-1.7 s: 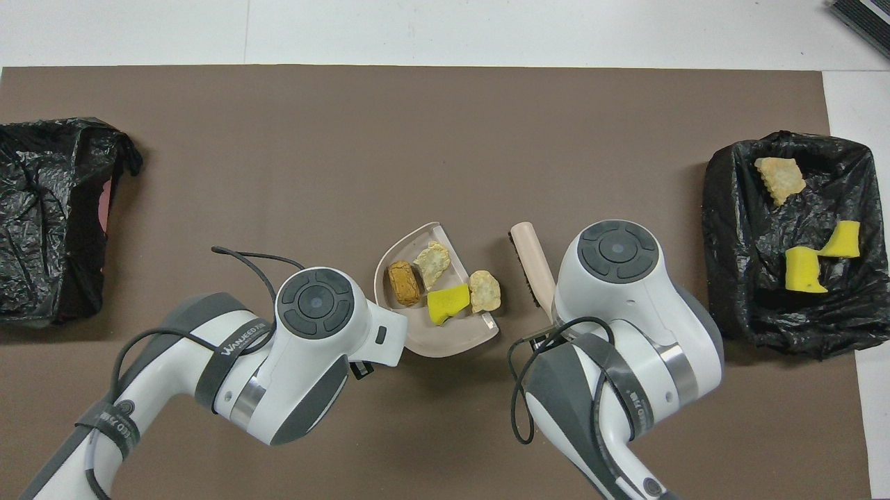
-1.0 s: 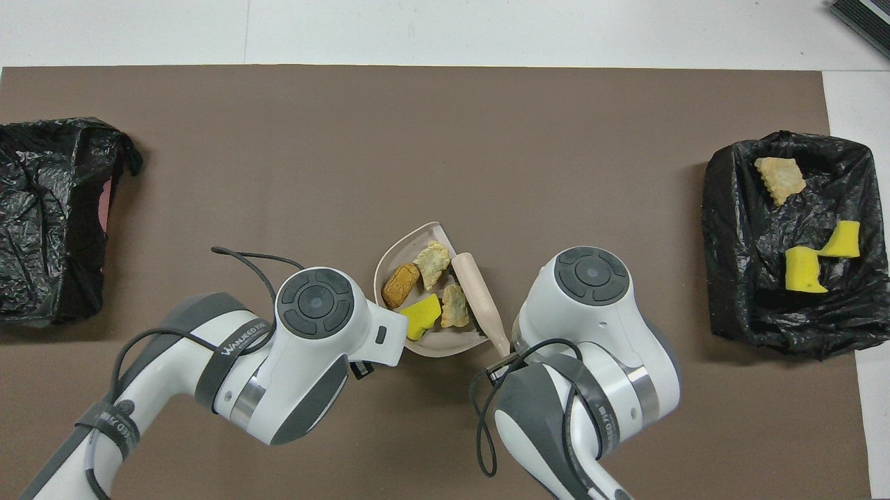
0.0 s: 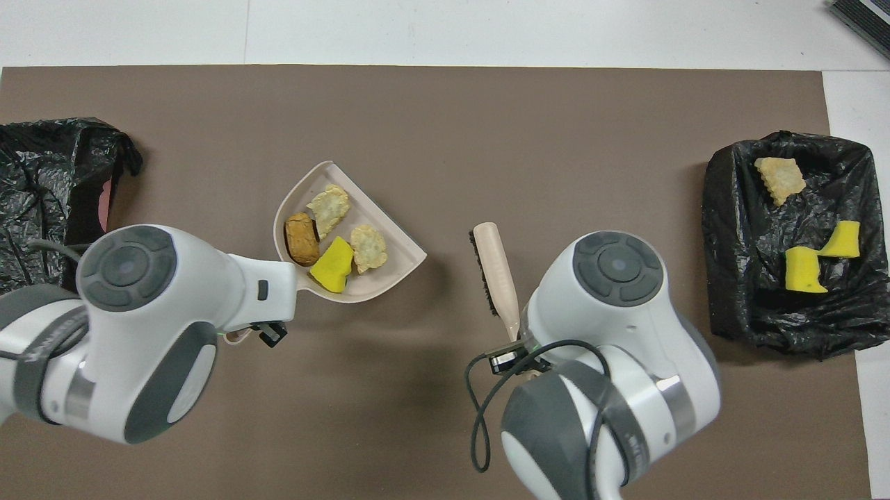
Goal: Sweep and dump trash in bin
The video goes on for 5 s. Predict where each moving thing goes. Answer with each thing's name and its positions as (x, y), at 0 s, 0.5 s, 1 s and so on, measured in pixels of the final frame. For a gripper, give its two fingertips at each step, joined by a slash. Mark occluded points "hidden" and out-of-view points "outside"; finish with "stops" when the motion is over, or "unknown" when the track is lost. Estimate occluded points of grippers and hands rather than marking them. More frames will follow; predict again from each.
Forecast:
beige dustpan: (335, 246) (187, 200) (136, 186) (0, 155) (0, 171) hidden hidden hidden (0, 194) (0, 189) (26, 152)
beige hand brush: (508, 308) (442, 362) (426, 378) (407, 404) stops
brown nugget: (302, 239) (151, 198) (108, 187) hidden hidden hidden hidden (18, 150) (42, 160) (47, 162) hidden
yellow sponge piece: (332, 265) (195, 218) (156, 204) hidden hidden hidden hidden hidden (35, 226) stops
pale food piece: (328, 208) (174, 159) (131, 147) hidden hidden (10, 226) (9, 225) (6, 210) (8, 207) hidden (8, 207)
pale food piece with orange crust: (369, 247) (230, 194) (191, 179) hidden hidden (42, 260) stops
robot's left gripper: (248, 314)/(233, 301) (115, 283)/(94, 274) outside outside outside outside outside outside outside outside outside
robot's right gripper: (516, 368)/(500, 371) (447, 419)/(431, 420) (420, 452)/(405, 453) (451, 438)/(400, 444) (523, 383)/(459, 401) (657, 291)/(593, 318) (796, 250)/(726, 272) (877, 253)/(802, 258) (868, 251)/(793, 253) stops

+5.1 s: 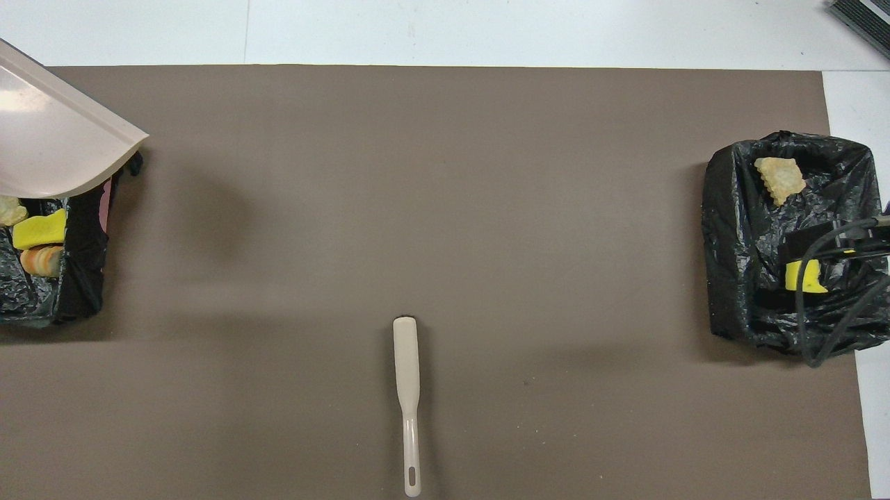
beige dustpan: (31, 146) (200, 164) (332, 170) (387, 179) (427, 186) stops
robot's left gripper: (35, 247)/(10, 238) (268, 256)/(246, 255) (396, 234)/(378, 237) (416, 231)/(399, 233) (436, 252)/(419, 252) (434, 250)/(417, 251) (408, 217)/(356, 225) (300, 195)/(242, 212) (190, 230)/(120, 238) (106, 246)/(28, 256) (59, 255)/outside

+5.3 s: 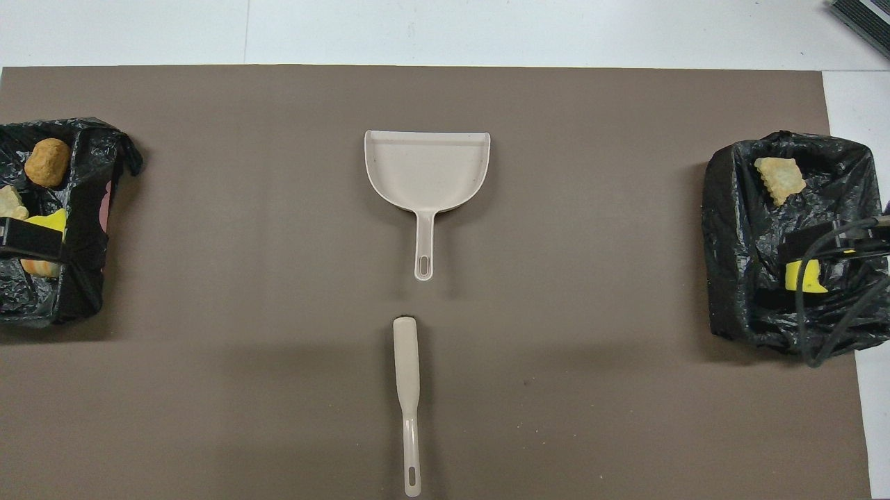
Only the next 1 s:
robot's left gripper: (59, 254)/outside (35, 252)/outside (28, 260)/outside

